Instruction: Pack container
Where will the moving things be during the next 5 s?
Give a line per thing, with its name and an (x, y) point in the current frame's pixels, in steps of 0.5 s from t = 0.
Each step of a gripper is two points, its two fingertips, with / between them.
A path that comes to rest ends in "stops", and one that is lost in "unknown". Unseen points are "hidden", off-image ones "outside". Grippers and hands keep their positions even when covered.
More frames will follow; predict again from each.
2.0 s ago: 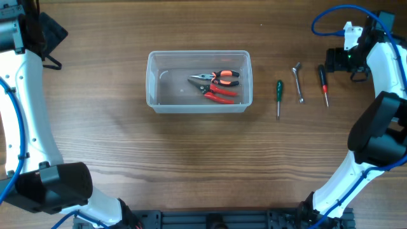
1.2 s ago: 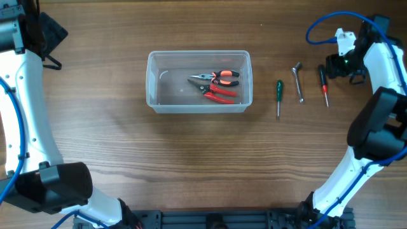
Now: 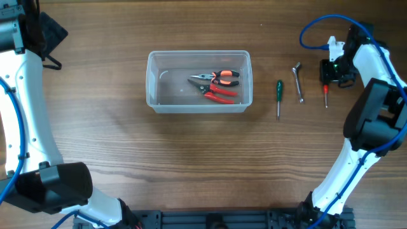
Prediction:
red and black screwdriver: (325, 85) (326, 84) (328, 77) (329, 68) hidden hidden hidden (184, 71) stops
robot's right gripper: (321, 79)/(327, 79) (321, 78)/(324, 78) (329, 67)/(332, 67) (313, 52)/(316, 51) (230, 60)/(232, 57) (181, 72)/(181, 68) (174, 71)/(174, 61) (184, 68)/(194, 48) (304, 28)/(334, 27) (299, 68)/(312, 69) (291, 79)/(300, 80)

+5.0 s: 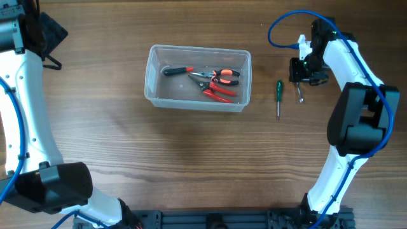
small silver wrench: (298, 83) (298, 83) (298, 83) (299, 83) (293, 45) hidden hidden hidden hidden hidden (194, 93)
robot's right gripper: (291, 79)/(300, 80) (292, 78)/(300, 77) (294, 79)/(296, 79) (295, 81)/(295, 81) (285, 39)/(285, 38) (193, 74)/(193, 74) (177, 89)/(177, 89) (182, 85)/(186, 69) (291, 18)/(319, 13) (294, 70)/(306, 73) (277, 82)/(286, 84)

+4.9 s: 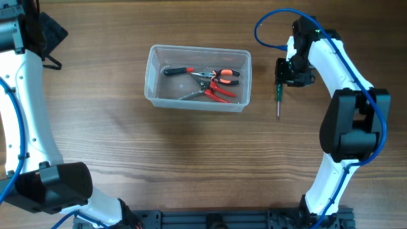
green screwdriver: (279, 99) (280, 97) (281, 95) (261, 68) hidden hidden (191, 87) stops
robot's right gripper: (277, 82)/(287, 84) (276, 93)/(283, 94) (279, 93)/(281, 93) (270, 41)/(273, 40) (196, 69)/(197, 66) (188, 86)/(188, 83) (189, 79)/(200, 57) (299, 5)/outside (336, 22)/(378, 29) (334, 21)/(376, 29) (334, 38)/(377, 45)

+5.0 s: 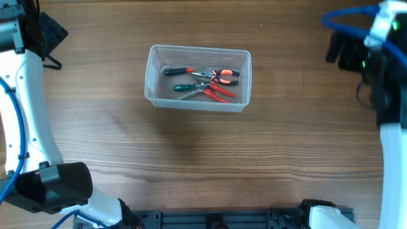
robot's left gripper: (21, 62)/(50, 36) (21, 63)/(50, 36) (21, 63)/(50, 36) (21, 63)/(50, 36) (21, 63)/(50, 36) (22, 61)/(57, 31) (65, 73)/(96, 53) (80, 114)/(114, 104) (86, 127)/(119, 118) (99, 129)/(131, 123) (100, 129)/(132, 123)
robot's right gripper: (334, 38)/(377, 45) (322, 102)/(361, 108) (296, 122)/(327, 125) (293, 122)/(323, 125) stops

